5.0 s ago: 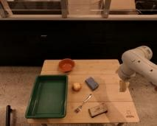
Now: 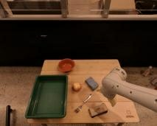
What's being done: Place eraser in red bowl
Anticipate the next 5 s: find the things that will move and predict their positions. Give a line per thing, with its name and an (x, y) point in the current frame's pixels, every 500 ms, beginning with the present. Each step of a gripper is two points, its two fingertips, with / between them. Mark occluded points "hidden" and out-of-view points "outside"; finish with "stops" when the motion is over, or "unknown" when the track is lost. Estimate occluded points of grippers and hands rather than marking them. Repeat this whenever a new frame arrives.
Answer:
robot's right gripper: (112, 104)/(97, 90) (110, 104)/(95, 91) (108, 105)/(94, 93) (107, 105)/(93, 94) (107, 106)/(92, 94) (110, 111)/(95, 97) (108, 113)/(96, 98) (103, 114)/(91, 98) (99, 115)/(91, 97) (99, 115)/(92, 98) (99, 115)/(93, 99)

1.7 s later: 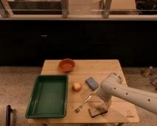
rectangular board eraser: (98, 110) (98, 110) (98, 110) (98, 110) (98, 110) (98, 110) (98, 110) (97, 109) (96, 105) (94, 101) (93, 97)
robot's right gripper: (107, 105)/(92, 94) (108, 107)/(93, 95) (110, 112)/(96, 98) (106, 114)/(94, 98) (101, 114)/(90, 98) (99, 115)/(92, 98) (99, 115)/(92, 98) (98, 112)/(93, 99) (97, 106)/(96, 104) (97, 105)/(97, 104) (99, 103)/(98, 101)

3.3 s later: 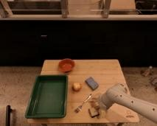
rectangular board eraser: (98, 110) (97, 107) (95, 103) (93, 99) (92, 95) (90, 91) (89, 88) (87, 84) (85, 80) (84, 76) (82, 73)
robot's right gripper: (99, 115)/(93, 99) (97, 108)/(95, 102) (97, 105)/(96, 104) (99, 103)/(98, 102) (100, 100)/(99, 98) (100, 97)/(99, 95) (97, 90)/(96, 89) (91, 84)/(91, 83) (88, 79)/(87, 78) (85, 75)/(84, 73) (82, 71)/(81, 70)

